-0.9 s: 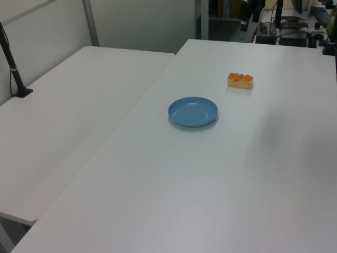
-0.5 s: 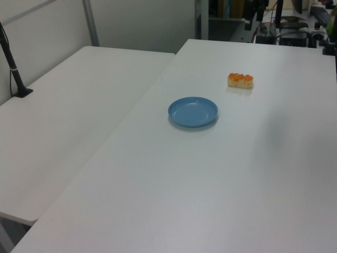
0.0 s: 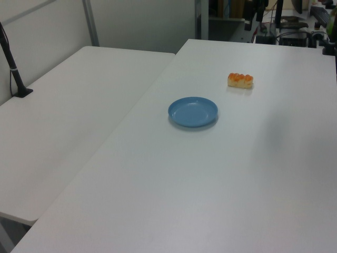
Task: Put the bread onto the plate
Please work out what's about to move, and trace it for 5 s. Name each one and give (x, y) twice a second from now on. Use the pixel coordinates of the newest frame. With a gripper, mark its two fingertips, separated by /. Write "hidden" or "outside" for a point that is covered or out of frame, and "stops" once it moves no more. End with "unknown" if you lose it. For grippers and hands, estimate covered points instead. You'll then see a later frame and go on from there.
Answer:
orange-topped bread: (240, 81) (240, 81) (240, 81) (240, 81) (240, 81) (240, 81) (240, 81) (240, 81) (240, 81) (235, 81) (219, 81)
gripper: (259, 21)/(248, 30) (258, 22)/(248, 31) (258, 22)/(249, 31) (258, 22)/(251, 31) (259, 21)/(252, 31) (267, 19)/(260, 29) (261, 37)/(254, 48) (252, 60)/(245, 71) (245, 71)/(239, 81) (237, 82)/(234, 87) (218, 84)/(214, 89)

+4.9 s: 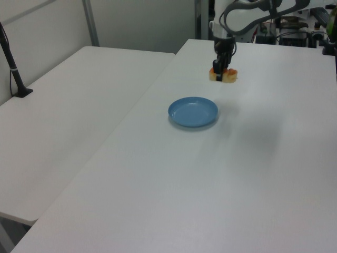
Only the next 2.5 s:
orange-topped bread: (223, 75) (205, 100) (198, 106) stops
gripper: (225, 76)/(221, 81) (207, 100)/(201, 105) (205, 98)/(190, 107) (207, 82)/(191, 89) (245, 36)/(232, 44) (280, 2)/(273, 10)

